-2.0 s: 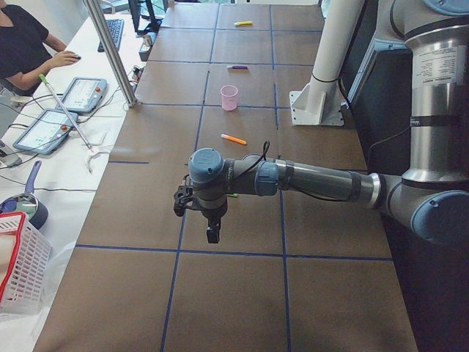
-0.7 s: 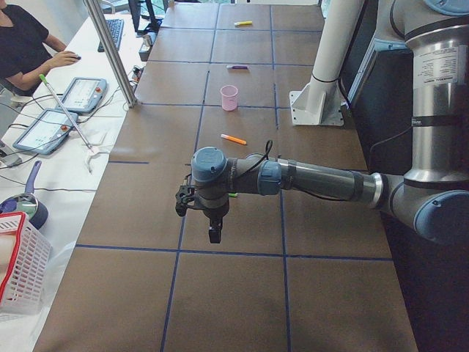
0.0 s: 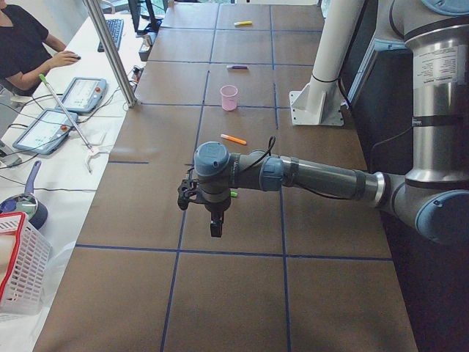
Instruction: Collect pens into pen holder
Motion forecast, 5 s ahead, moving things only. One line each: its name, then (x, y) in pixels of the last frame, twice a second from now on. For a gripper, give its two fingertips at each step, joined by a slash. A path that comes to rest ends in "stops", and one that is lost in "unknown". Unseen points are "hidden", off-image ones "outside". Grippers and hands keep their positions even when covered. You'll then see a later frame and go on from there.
green pen: (224, 193) (224, 193) (224, 193) (224, 193) (224, 193) (224, 193) (224, 193) (224, 193) (223, 185) (221, 171) (220, 157)
robot's left gripper: (217, 226)/(223, 202) (212, 211)/(221, 191) (212, 205)/(220, 187) (212, 202)/(220, 185) (214, 199)/(219, 182) (214, 198)/(218, 182) (213, 199)/(217, 185) (214, 198)/(217, 187) (216, 195)/(217, 190) (215, 189)/(216, 186) (213, 164)/(214, 161)

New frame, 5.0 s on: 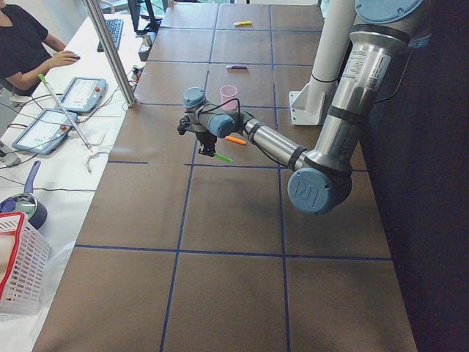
green pen: (220, 156) (225, 120) (228, 90) (227, 71) (226, 77) (226, 78) hidden hidden hidden hidden hidden
robot's left gripper: (213, 161)/(214, 158) (216, 112)/(219, 109) (222, 74)/(225, 72) (222, 66)/(225, 64) (223, 74)/(225, 72) (223, 79)/(229, 73) (223, 76)/(232, 64) (222, 71)/(228, 56) (220, 76)/(226, 61) stops
robot's right gripper: (248, 5)/(248, 1) (248, 5)/(248, 1) (248, 6)/(248, 1) (248, 7)/(248, 2) (248, 8)/(248, 3) (248, 8)/(248, 3) (247, 8)/(247, 3) (238, 15)/(238, 9) (234, 21)/(234, 15) (237, 24)/(238, 18) (239, 25)/(240, 20)

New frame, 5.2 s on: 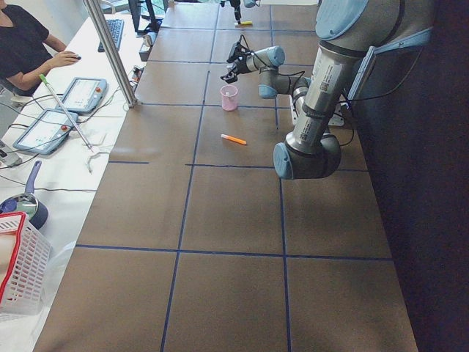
yellow pen: (243, 23) (243, 23) (243, 23) (243, 23) (242, 23) (242, 23) (239, 23) (235, 24) (233, 34) (233, 49) (231, 63)
robot's left gripper: (221, 78)/(227, 63) (221, 78)/(227, 62) (221, 76)/(227, 60) (221, 76)/(227, 61) (222, 78)/(227, 62) (222, 78)/(227, 63) (222, 80)/(227, 65) (222, 85)/(227, 70) (222, 87)/(227, 72) (219, 94)/(225, 79) (208, 108)/(214, 93)
robot's right gripper: (239, 26)/(240, 20) (239, 27)/(239, 21) (239, 27)/(240, 22) (240, 28)/(240, 23) (240, 27)/(240, 26) (239, 26)/(239, 25) (231, 20)/(231, 19) (230, 25)/(229, 24) (228, 31)/(228, 30) (229, 49)/(228, 49) (228, 63)/(229, 62)

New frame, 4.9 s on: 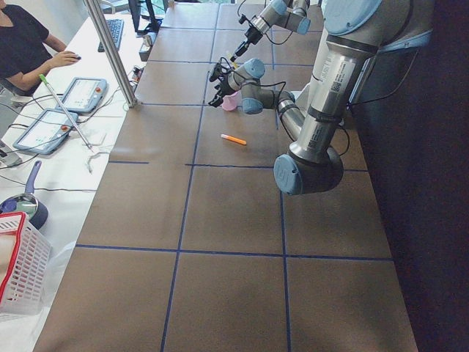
yellow pen: (232, 61) (227, 68) (224, 73) hidden hidden hidden hidden hidden hidden hidden hidden
robot's left gripper: (210, 103)/(216, 89) (204, 119)/(211, 105) (201, 125)/(208, 112) (201, 129)/(208, 116) (207, 134)/(213, 122) (217, 137)/(225, 125) (223, 137)/(230, 124) (221, 141)/(229, 130) (222, 143)/(229, 133) (225, 142)/(230, 135) (227, 143)/(232, 137)
robot's right gripper: (230, 61)/(230, 60) (224, 66)/(224, 65) (221, 73)/(221, 72) (224, 77)/(225, 72) (222, 71)/(224, 66) (222, 59)/(225, 55) (227, 50)/(230, 46) (229, 48)/(231, 44) stops

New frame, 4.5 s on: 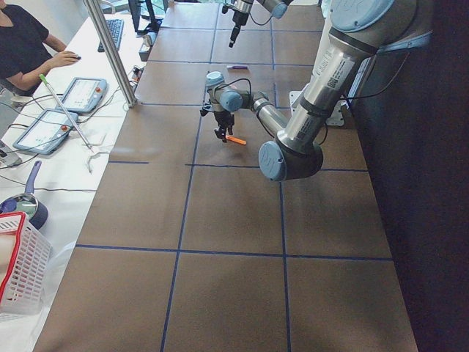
orange pen: (234, 139) (232, 130) (229, 122) (227, 113) (226, 99) (224, 85) (225, 83) (226, 90) (228, 97) stops
robot's left gripper: (225, 142)/(231, 135) (227, 143)/(232, 137) (229, 140)/(230, 138) (224, 118)/(225, 116) (212, 88)/(212, 85) (218, 78)/(219, 76) (221, 82)/(221, 79) (222, 82)/(222, 79) (224, 85)/(225, 71) (224, 78)/(227, 61) (225, 77)/(227, 61)
robot's right gripper: (230, 48)/(232, 44) (231, 48)/(233, 45) (231, 48)/(233, 44) (231, 46)/(233, 42) (232, 41)/(234, 37) (231, 42)/(234, 37) (231, 43)/(233, 38) (231, 43)/(233, 38) (231, 45)/(233, 40) (230, 56)/(233, 49) (231, 68)/(234, 60)

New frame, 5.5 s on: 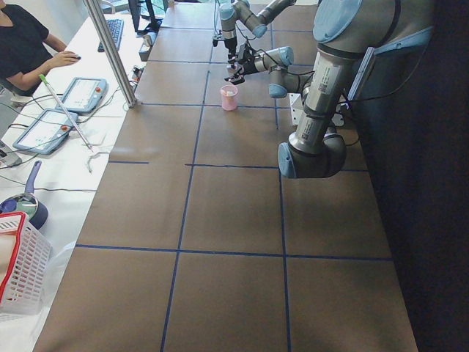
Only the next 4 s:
robot's left gripper: (225, 80)/(228, 63) (225, 80)/(228, 64) (225, 80)/(228, 64) (225, 80)/(228, 64) (225, 80)/(228, 63) (224, 79)/(228, 63) (221, 88)/(226, 75) (217, 101)/(223, 88) (220, 113)/(225, 101)

